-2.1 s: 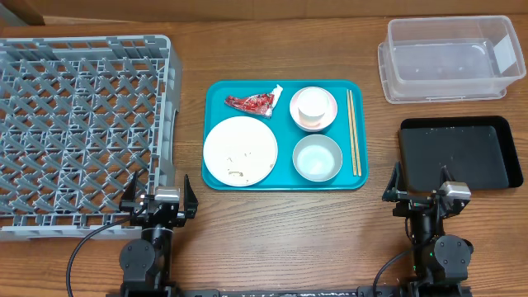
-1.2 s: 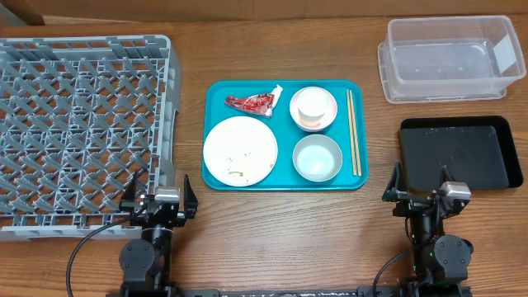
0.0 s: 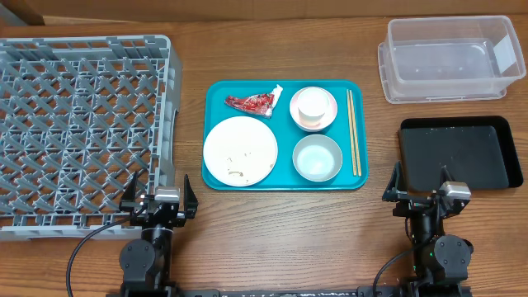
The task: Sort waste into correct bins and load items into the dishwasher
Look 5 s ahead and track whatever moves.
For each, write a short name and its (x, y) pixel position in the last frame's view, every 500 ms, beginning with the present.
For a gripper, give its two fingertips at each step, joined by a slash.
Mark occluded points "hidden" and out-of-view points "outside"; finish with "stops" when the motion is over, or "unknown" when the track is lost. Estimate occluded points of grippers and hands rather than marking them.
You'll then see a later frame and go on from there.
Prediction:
robot's left gripper: (137, 174)/(183, 177) (137, 174)/(183, 177) (148, 172)/(193, 179) (223, 190)/(237, 213) (207, 179)/(223, 199) (183, 155)/(229, 150) (218, 141)/(266, 137) (250, 149)/(285, 148) (261, 146)/(279, 144) (264, 151)/(281, 149) (268, 148)/(281, 146)

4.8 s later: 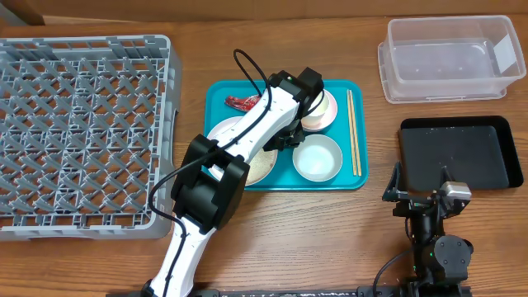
robot's left gripper: (268, 149)/(281, 147) (268, 146)/(280, 144) (272, 148)/(284, 146) (264, 150)/(277, 149) (252, 136)/(270, 132) (240, 116)/(278, 104) (207, 113)/(244, 99) (194, 115)/(234, 104) (116, 135)/(153, 108) (107, 142)/(139, 111) (72, 153)/(101, 119)

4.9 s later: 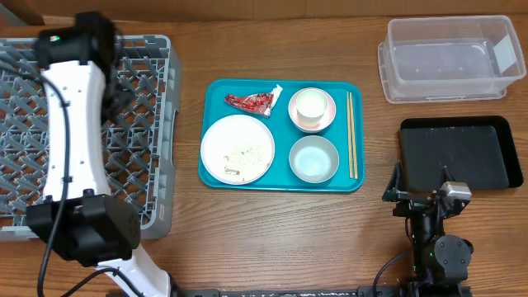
robot's left gripper: (80, 148)/(111, 115) (72, 158)/(100, 123) (73, 158)/(102, 123) (84, 155)/(112, 119) (162, 130)/(193, 105) (249, 125)/(292, 124) (285, 101)/(309, 98) (280, 102)/(310, 97) (293, 104)/(309, 101) (285, 97)/(302, 95) (291, 106)/(302, 105)
robot's right gripper: (398, 163)/(442, 169) (363, 180)/(383, 167) (360, 208)/(355, 187) (363, 187)/(368, 170) (375, 143)/(397, 153) (448, 146)/(471, 182) (435, 158)/(459, 193) (416, 139)/(435, 172) (414, 132)/(432, 163) stops

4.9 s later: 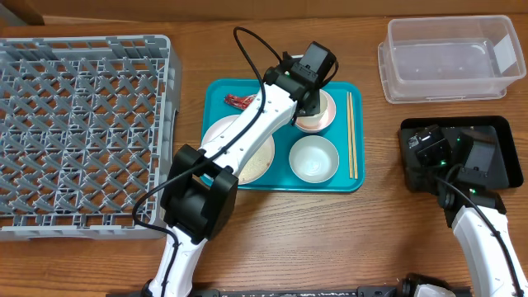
white cup: (311, 106) (311, 106) hidden hidden hidden hidden hidden (139, 68) (127, 70) (107, 73) (126, 68)
robot's left gripper: (289, 106)/(302, 105) (291, 104)/(304, 103) (317, 97)/(341, 100) (314, 109)/(331, 113) (322, 111)/(324, 111) (325, 112)/(325, 112) (302, 75)/(302, 75) (160, 55)/(160, 55) (115, 61)/(115, 61) (88, 75)/(88, 75) (117, 66)/(117, 65)

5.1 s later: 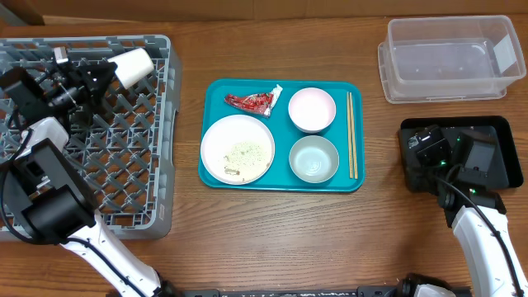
white cup: (131, 67) (103, 72) (105, 76) (106, 79) (107, 82) (104, 94) (103, 97) (103, 97) hidden hidden (103, 97)
robot's left gripper: (114, 67)/(114, 67) (87, 72)/(87, 71) (100, 72)/(100, 72) (95, 80)/(94, 80) (90, 84)/(87, 80) (65, 105)/(49, 87) (46, 88)/(40, 81) (117, 38)/(117, 37) (119, 50)/(119, 50) (114, 76)/(115, 76) (111, 74)/(111, 74)

